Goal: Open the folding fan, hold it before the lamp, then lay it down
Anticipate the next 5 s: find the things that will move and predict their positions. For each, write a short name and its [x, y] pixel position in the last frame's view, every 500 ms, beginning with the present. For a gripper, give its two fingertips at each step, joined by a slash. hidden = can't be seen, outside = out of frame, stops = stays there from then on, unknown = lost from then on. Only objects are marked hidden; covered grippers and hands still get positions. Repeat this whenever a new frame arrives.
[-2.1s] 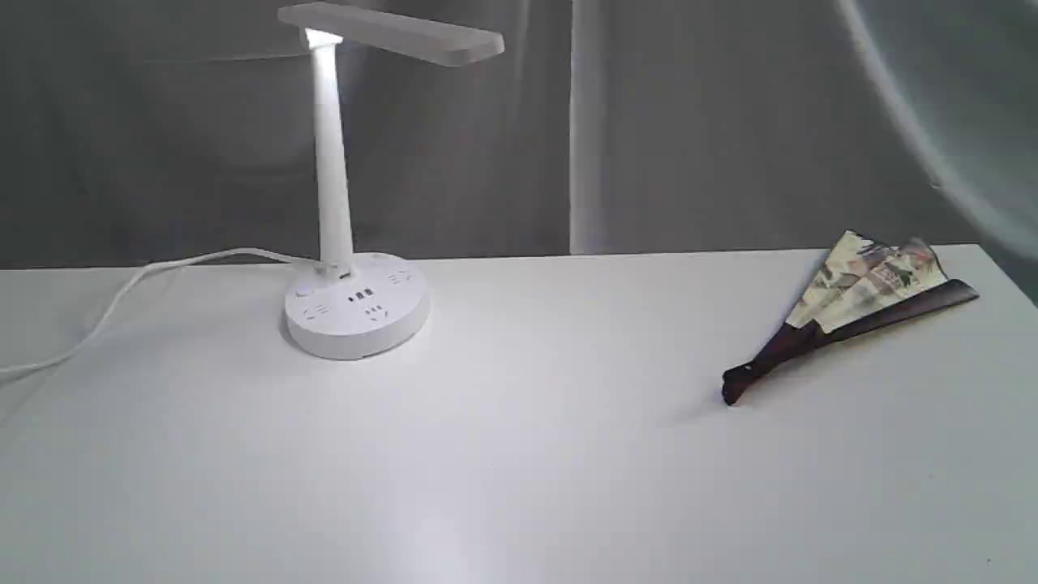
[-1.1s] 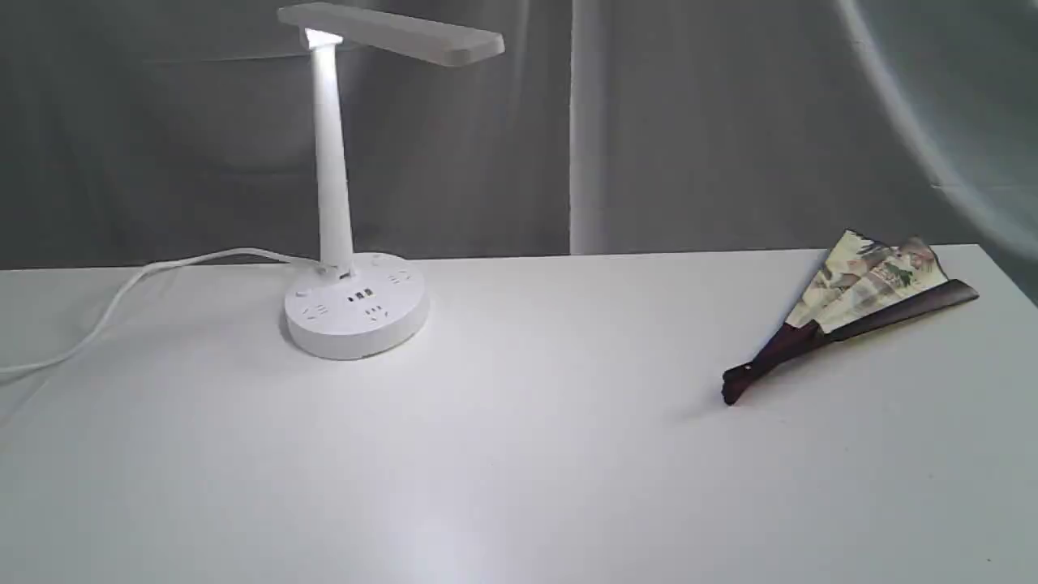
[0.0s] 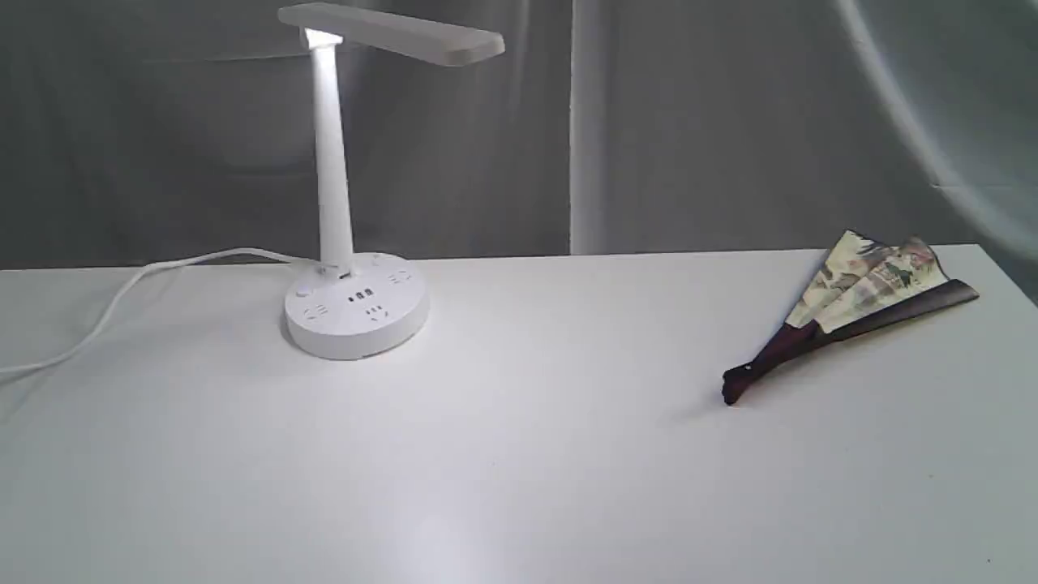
robot's left gripper: outside outside outside [30, 481]/[30, 481] [158, 513]/[163, 515] [201, 543]/[207, 545] [228, 550]/[233, 552] [264, 558]/[264, 558] [357, 559]/[358, 559] [459, 479]/[478, 489] [538, 406]/[575, 422]
robot's right gripper: outside outside outside outside [999, 418]/outside [998, 413]/outside [974, 431]/[1021, 436] [957, 448]/[1002, 452] [956, 449]/[1001, 453] [956, 452]/[1001, 458] [935, 469]/[976, 487]

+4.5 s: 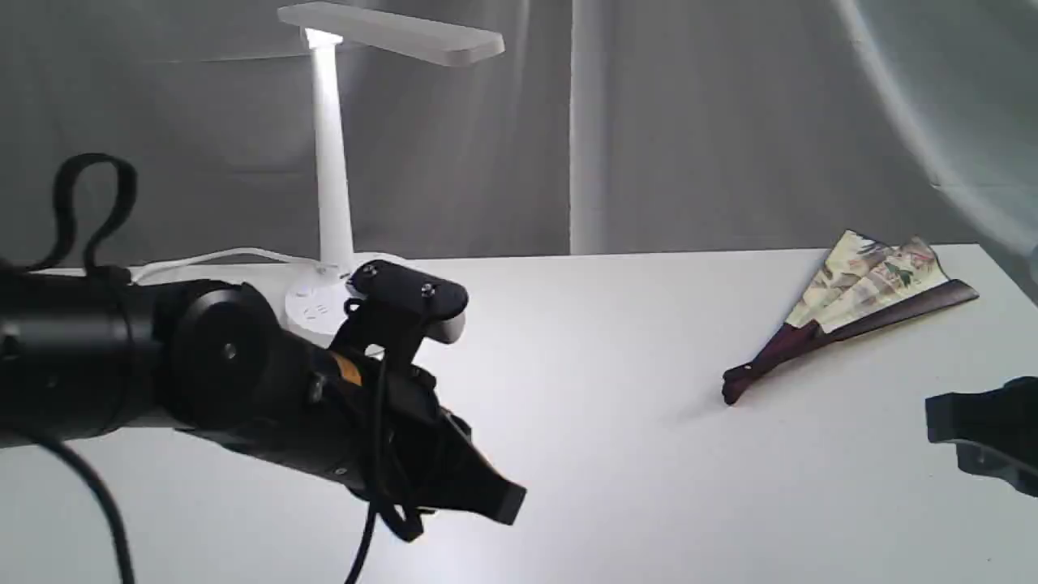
robot's left gripper: [459, 479]/[478, 489] [538, 406]/[575, 422] [566, 405]/[605, 415] [560, 418]/[598, 430] [549, 421]/[588, 431] stops
robot's right gripper: [956, 452]/[1001, 458] [935, 469]/[976, 487] [824, 340]/[849, 365] [849, 340]/[864, 369] [831, 301]/[848, 343] [848, 318]/[864, 359] [829, 304]/[841, 344] [808, 301]/[817, 342] [807, 326]/[816, 367] [803, 320]/[811, 360] [812, 318]/[816, 352]

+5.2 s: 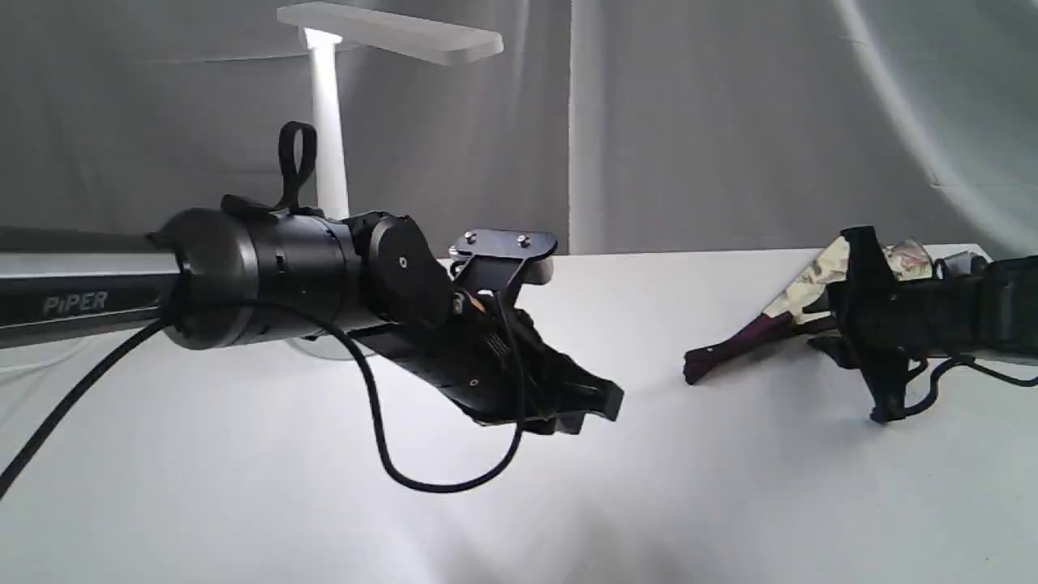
painted folding fan: [835, 298] [830, 300] [797, 312] [772, 316] [770, 297] [774, 287] [774, 316] [775, 324] [773, 328] [771, 331] [757, 331]
robot's left gripper: [551, 415]/[589, 424] [549, 421]/[588, 430] [547, 427]/[586, 437] [548, 402]/[587, 411] [548, 403]/[587, 410] [565, 368]/[606, 368] [550, 390]/[584, 396] [484, 435]/[485, 435] [504, 367]/[504, 367] [556, 357]/[557, 358] [596, 383]/[635, 344]
robot's right gripper: [807, 319]/[812, 352] [799, 334]/[803, 348] [781, 341]/[787, 355] [769, 334]/[773, 341] [778, 303]/[780, 309] [795, 306]/[797, 311] [798, 334]/[801, 340] [804, 346]/[807, 352] [803, 360]/[806, 366] stops

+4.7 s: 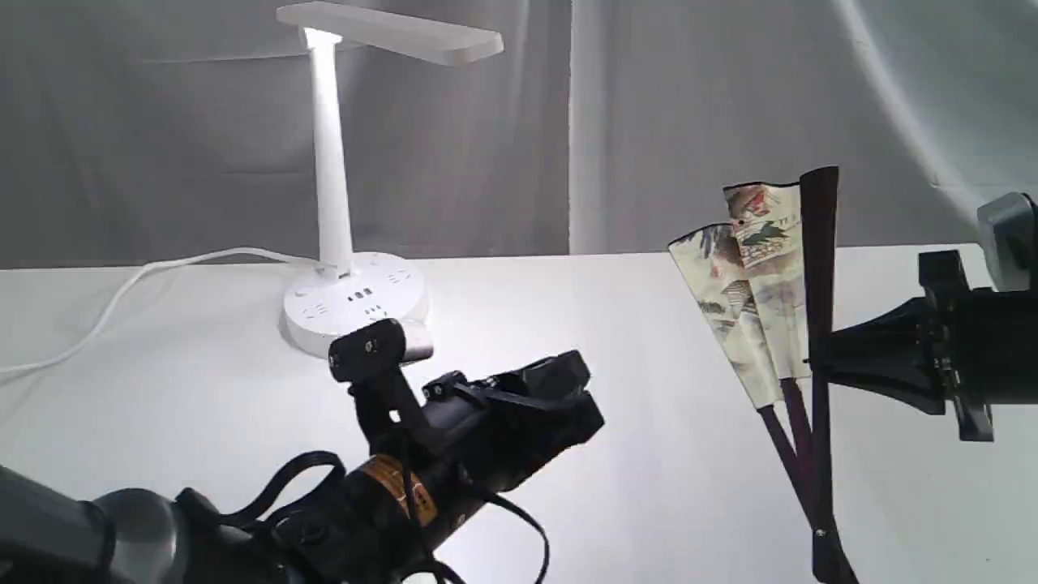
painted folding fan: [770, 333] [748, 330] [725, 327] [705, 331] [683, 335] [655, 337] [650, 332] [642, 326] [625, 317] [624, 315] [636, 317]
robot's left gripper: [565, 373]/[583, 369] [610, 380]/[633, 325] [613, 369]/[613, 307] [606, 350]/[604, 289] [597, 341]/[594, 280] [599, 346]/[599, 285] [606, 346]/[610, 297] [611, 314]/[611, 309] [555, 343]/[555, 340] [547, 329]/[547, 326] [547, 326]/[547, 323]
robot's right gripper: [803, 357]/[806, 363] [786, 361]/[788, 367] [756, 352]/[759, 358] [752, 353]/[755, 358] [710, 366]/[712, 371] [691, 373]/[694, 378] [681, 368]/[684, 373] [679, 356]/[682, 362] [684, 325]/[686, 331] [710, 305]/[713, 311] [721, 295]/[723, 302]

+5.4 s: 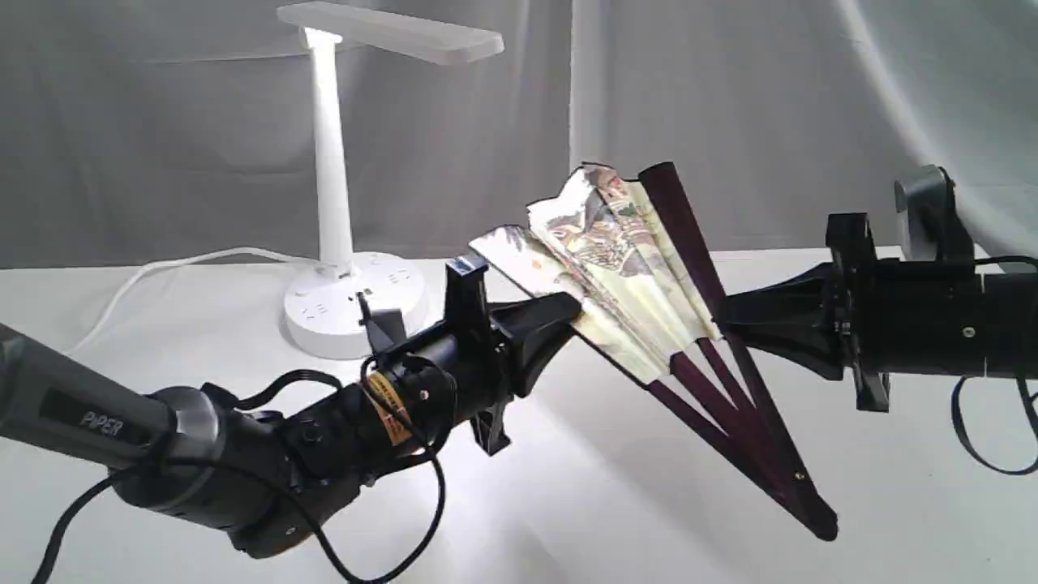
painted folding fan: [646, 318] [671, 352] [681, 367] [681, 371] [681, 375] [684, 368] [673, 358] [681, 337] [703, 309] [725, 281] [740, 271]
robot's left gripper: [580, 315]/[580, 312] [610, 338]/[610, 335] [625, 361]/[626, 358] [613, 341]/[613, 339] [612, 353]/[612, 351] [629, 359]/[630, 357] [616, 353]/[616, 351] [568, 367]/[568, 364] [536, 322]/[535, 320] [523, 321]/[523, 319] [533, 348]/[533, 345]
robot's right gripper: [712, 319]/[715, 326] [706, 302]/[720, 340] [712, 297]/[728, 338] [704, 307]/[710, 344] [703, 305]/[710, 341] [693, 313]/[698, 339] [696, 322]/[698, 328] [702, 303]/[704, 308] [825, 265]/[825, 271] [898, 255]/[898, 261] [966, 252]/[966, 259]

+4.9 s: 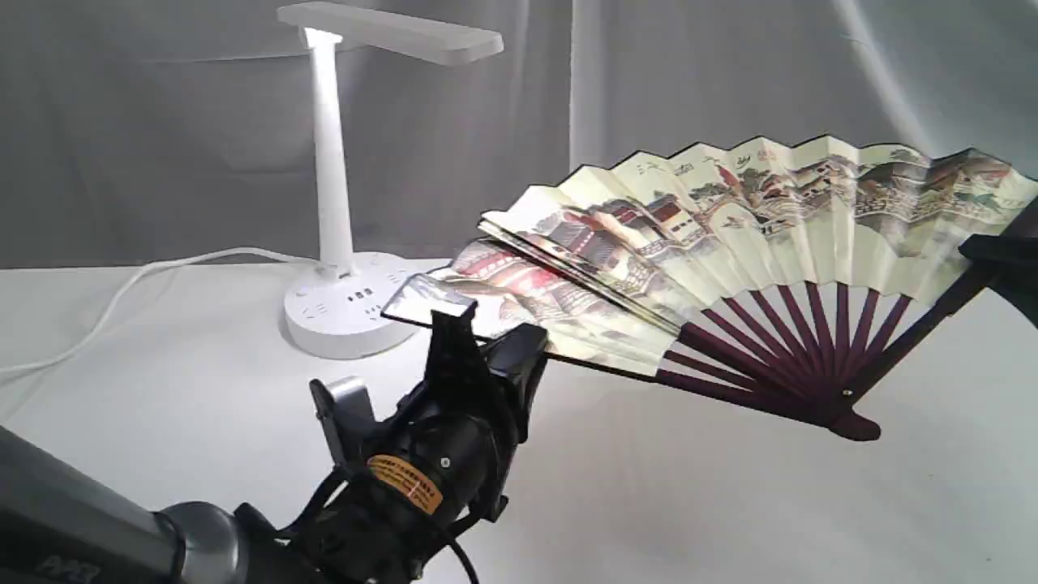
painted folding fan: [746, 271] [714, 269] [690, 268] [651, 259] [617, 218] [577, 194] [534, 190] [531, 177] stops
robot's left gripper: [538, 341]/[538, 338] [496, 371]/[495, 368] [464, 374]/[464, 371] [423, 371]/[422, 368] [371, 338]/[370, 335] [322, 331]/[320, 328] [260, 319]/[258, 315] [229, 302]/[227, 298] stops
robot's right gripper: [962, 252]/[962, 259] [981, 258]/[980, 266] [971, 266]/[971, 275] [939, 265]/[938, 275] [947, 181]/[946, 192] [909, 157]/[907, 167] [854, 158]/[853, 168] [849, 139]/[847, 150] stops

